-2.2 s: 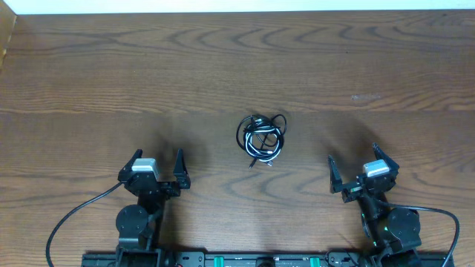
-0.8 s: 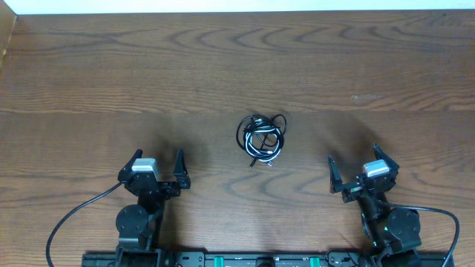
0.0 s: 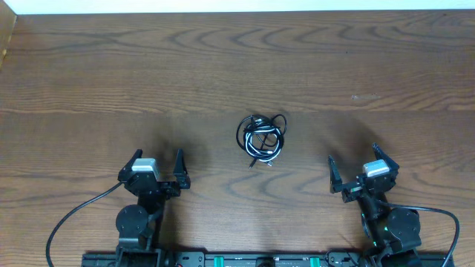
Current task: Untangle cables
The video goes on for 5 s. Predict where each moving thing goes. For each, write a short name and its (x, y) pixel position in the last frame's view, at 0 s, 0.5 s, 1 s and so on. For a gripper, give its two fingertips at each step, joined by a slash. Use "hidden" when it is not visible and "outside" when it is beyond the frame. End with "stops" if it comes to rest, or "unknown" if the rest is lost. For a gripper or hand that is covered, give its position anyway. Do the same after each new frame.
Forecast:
robot's left gripper: (143, 151)/(181, 151) (143, 151)/(181, 151) (143, 151)/(181, 151) (143, 151)/(181, 151) (143, 151)/(181, 151) (146, 154)/(183, 154) (135, 163)/(175, 161) (151, 161)/(190, 156) (175, 162)/(203, 153) (200, 154)/(202, 153) (215, 151)/(238, 142)

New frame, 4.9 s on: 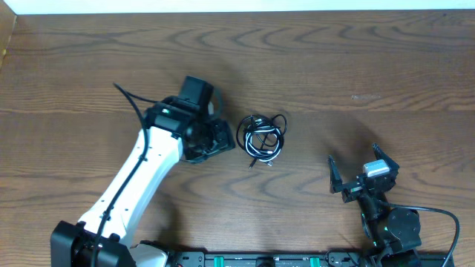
black cable: (261, 138) (261, 138) (264, 136) (266, 136) (266, 136) (266, 136) (266, 136) (265, 140) (260, 152) (251, 160) (243, 163)
white cable: (263, 141) (263, 141) (263, 140) (264, 140) (264, 140) (264, 140) (264, 140) (262, 145) (258, 157) (250, 165) (242, 167)
robot's left gripper: (212, 152)/(234, 143) (220, 149)/(251, 137) (227, 150)/(259, 136) (242, 166)/(256, 162) (228, 175)/(247, 173) (213, 166)/(238, 162) (234, 142)/(264, 128) (243, 153)/(260, 145) (236, 161)/(252, 159) (223, 168)/(240, 167) (209, 169)/(233, 169)

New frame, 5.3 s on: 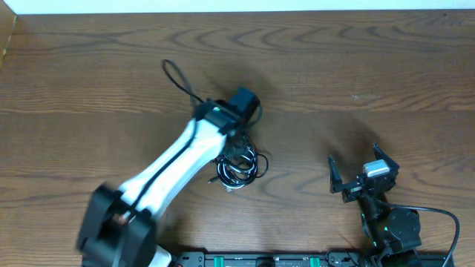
robot's left gripper: (206, 148)/(235, 146) (221, 143)/(249, 144) (239, 161)/(264, 169) (237, 169)/(262, 178) (240, 148)/(276, 158) stops

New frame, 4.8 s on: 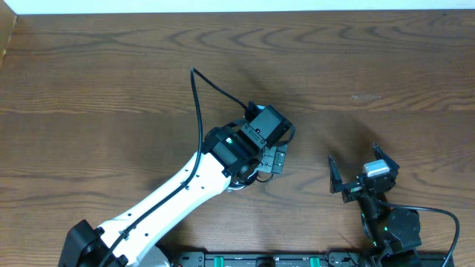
robot's left gripper: (239, 145)/(277, 155) (241, 144)/(278, 153) (254, 141)/(277, 146) (258, 158)/(261, 158) (257, 168)/(260, 169) (257, 169)/(259, 170) (254, 163)/(268, 167) (251, 162)/(267, 166) (247, 161)/(271, 166) (245, 163)/(269, 168) (255, 164)/(257, 165)

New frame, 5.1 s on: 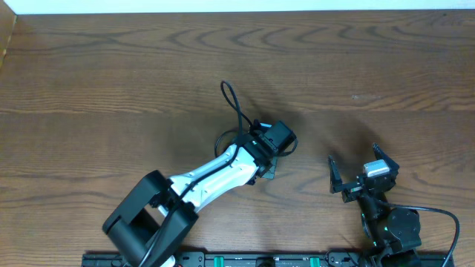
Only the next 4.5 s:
black cable: (240, 158) (272, 151) (274, 153) (271, 153) (264, 152) (257, 140) stops
white cable: (239, 164) (278, 155) (279, 156) (275, 155) (267, 154) (260, 142) stops
robot's left gripper: (256, 163)/(257, 164) (283, 150)/(284, 150) (286, 156)/(287, 156) (276, 148)/(277, 148) (269, 146)/(270, 147) (261, 135)/(262, 135) stops

